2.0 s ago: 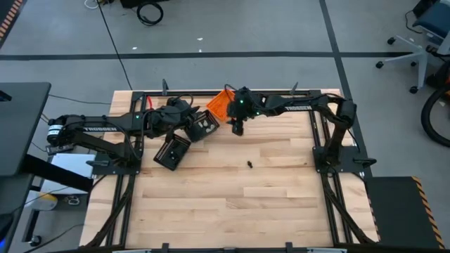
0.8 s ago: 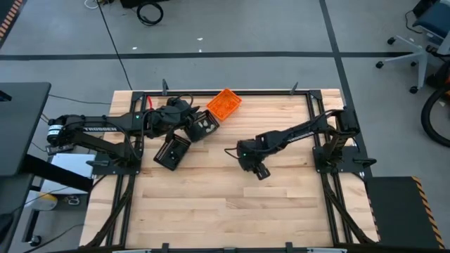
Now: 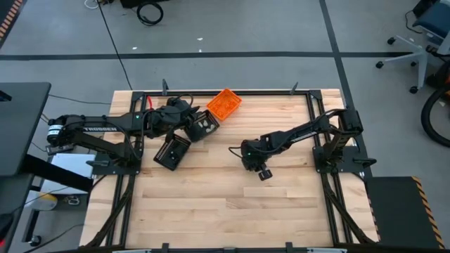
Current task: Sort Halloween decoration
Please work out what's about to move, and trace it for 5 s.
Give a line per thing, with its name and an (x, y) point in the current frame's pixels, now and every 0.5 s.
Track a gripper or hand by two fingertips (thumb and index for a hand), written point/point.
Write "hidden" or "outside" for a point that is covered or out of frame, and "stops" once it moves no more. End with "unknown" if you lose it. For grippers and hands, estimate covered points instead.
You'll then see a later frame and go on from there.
small black Halloween decoration: hidden hidden hidden (221, 155) (206, 155) (183, 154) (174, 151) stops
robot's right gripper: (251, 169)/(249, 165) (249, 167)/(248, 163) (245, 164)/(243, 161) (228, 159)/(226, 155) (209, 157)/(208, 154) (183, 157)/(183, 154) (175, 153)/(176, 150) (177, 154)/(177, 148) (179, 156)/(179, 150) (181, 157)/(180, 147) (184, 152)/(183, 146)

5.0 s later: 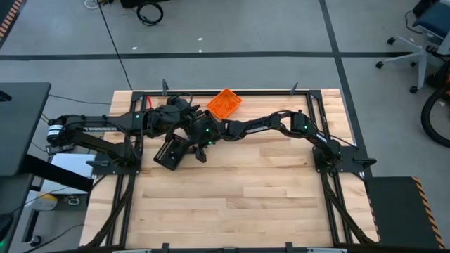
robot's left gripper: (202, 111)/(202, 111) (202, 112)/(202, 112) (202, 112)/(202, 112) (202, 112)/(202, 112) (202, 112)/(202, 112) (202, 112)/(202, 112) (202, 112)/(202, 112) (202, 112)/(202, 112) (202, 111)/(202, 111) (204, 109)/(204, 109) (194, 130)/(194, 130)
robot's right gripper: (184, 152)/(184, 146) (195, 146)/(195, 143) (226, 137)/(227, 134) (254, 126)/(254, 124) (269, 119)/(269, 117) (280, 121)/(280, 119) (286, 122)/(286, 121) stops

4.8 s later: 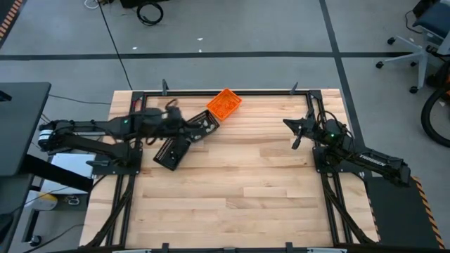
robot's left gripper: (203, 130)/(203, 130) (184, 134)/(184, 134) (181, 137)/(181, 137) (182, 139)/(182, 139) (182, 141)/(182, 141) (182, 141)/(182, 141) (182, 141)/(182, 141) (182, 141)/(182, 141) (182, 141)/(182, 141) (183, 147)/(183, 147) (176, 150)/(176, 150)

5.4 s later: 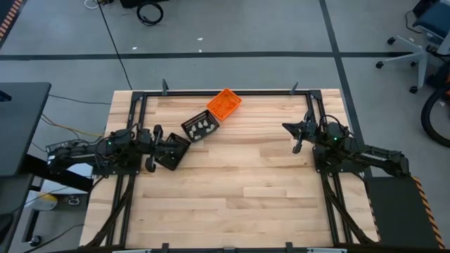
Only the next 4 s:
human hand: outside outside outside outside outside outside (1, 210)/(13, 211) (0, 220)/(10, 219) (0, 223)/(9, 222)

